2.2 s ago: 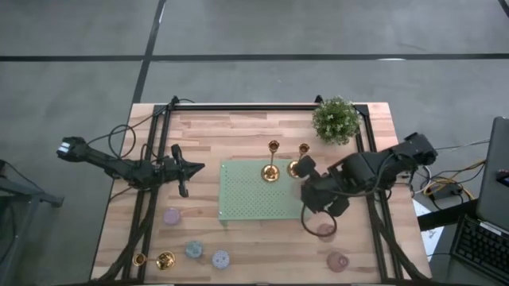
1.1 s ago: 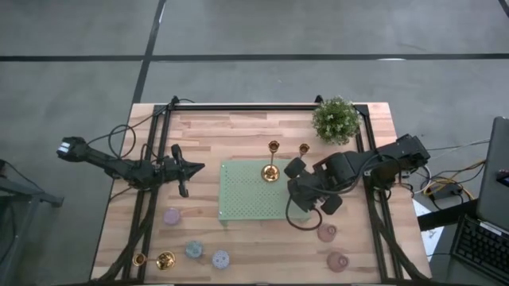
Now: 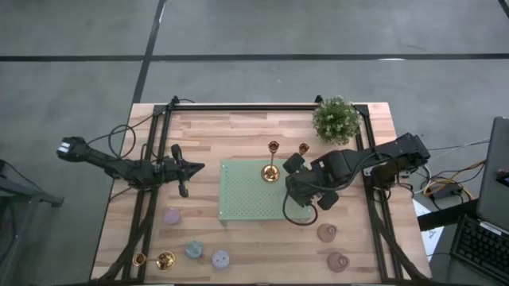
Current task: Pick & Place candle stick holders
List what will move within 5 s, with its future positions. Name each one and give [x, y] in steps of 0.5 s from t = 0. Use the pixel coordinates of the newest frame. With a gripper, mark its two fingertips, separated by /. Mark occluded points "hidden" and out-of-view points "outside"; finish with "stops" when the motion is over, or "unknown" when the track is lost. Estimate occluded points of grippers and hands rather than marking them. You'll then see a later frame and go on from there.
robot's right gripper: [300, 185]/[299, 184] [301, 186]/[299, 184] [303, 188]/[299, 182] [306, 189]/[301, 183] [312, 203]/[307, 196] [327, 226]/[323, 219] [341, 256]/[338, 248] [351, 270]/[347, 262] [348, 272]/[345, 265] [345, 269]/[343, 266] [342, 266]/[341, 265]

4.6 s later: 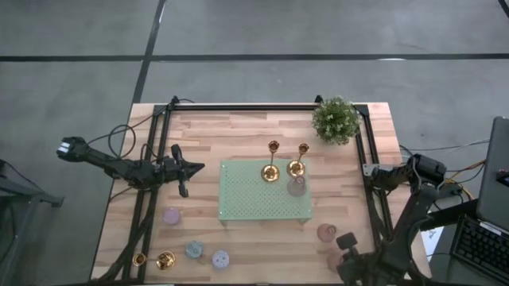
robot's right gripper: [345, 268]/[344, 266] [339, 265]/[339, 264] [323, 260]/[322, 259] [302, 248]/[302, 248] [289, 227]/[289, 226] [278, 198]/[278, 197] [279, 189]/[279, 188] [278, 186]/[278, 185] [278, 184]/[277, 183] stops

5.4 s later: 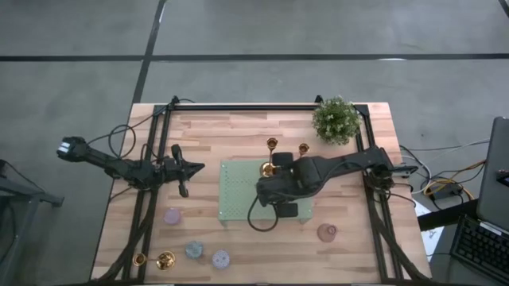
robot's right gripper: [276, 190]/[276, 180] [281, 199]/[280, 189] [298, 220]/[296, 211] [313, 247]/[313, 247] [323, 260]/[323, 260] [336, 272]/[336, 272] [340, 261]/[340, 261] [337, 236]/[337, 236] [344, 225]/[344, 225] [341, 221]/[341, 221] [341, 221]/[341, 221]

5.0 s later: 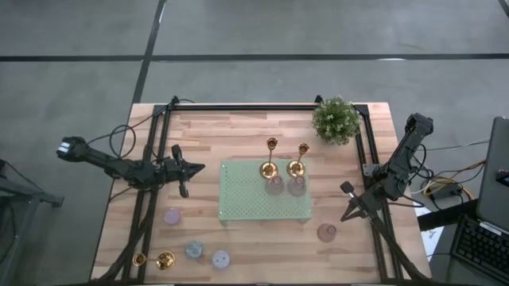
robot's left gripper: [205, 166]/[205, 166] [205, 166]/[205, 166] [205, 166]/[205, 166] [204, 163]/[204, 164] [197, 173]/[197, 173] [207, 196]/[207, 196] [201, 213]/[204, 222] [175, 232]/[181, 241] [161, 251]/[168, 259] [150, 257]/[157, 265] [147, 259]/[153, 266]

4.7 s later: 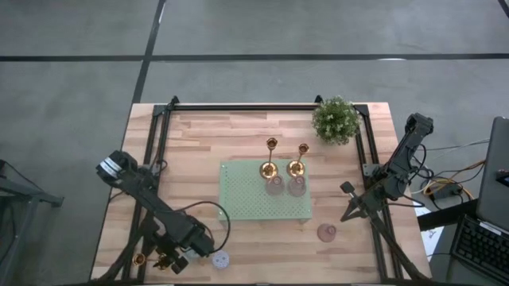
gold candlestick holder: [155, 260] [155, 259] [157, 257] [167, 246] [194, 219] [214, 202] [226, 187] [236, 174] [240, 167] [243, 164] [244, 162]
robot's left gripper: [147, 259]/[154, 267] [147, 261]/[151, 266] [149, 263]/[150, 264] [163, 252]/[164, 253] [192, 218]/[194, 218] [207, 207]/[208, 207] [227, 185]/[228, 185] [237, 174]/[238, 173] [240, 169]/[242, 168] [246, 163]/[247, 161] [246, 162]/[247, 160]

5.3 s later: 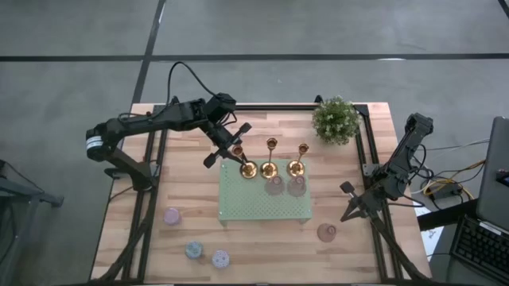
robot's left gripper: [246, 162]/[248, 161] [245, 163]/[247, 161] [245, 163]/[247, 161] [246, 163]/[247, 161] [246, 163]/[247, 161] [246, 162]/[248, 160] [248, 159]/[249, 158] [249, 158]/[250, 156] [246, 160]/[251, 154] [243, 157]/[249, 150] [216, 161]/[222, 155]

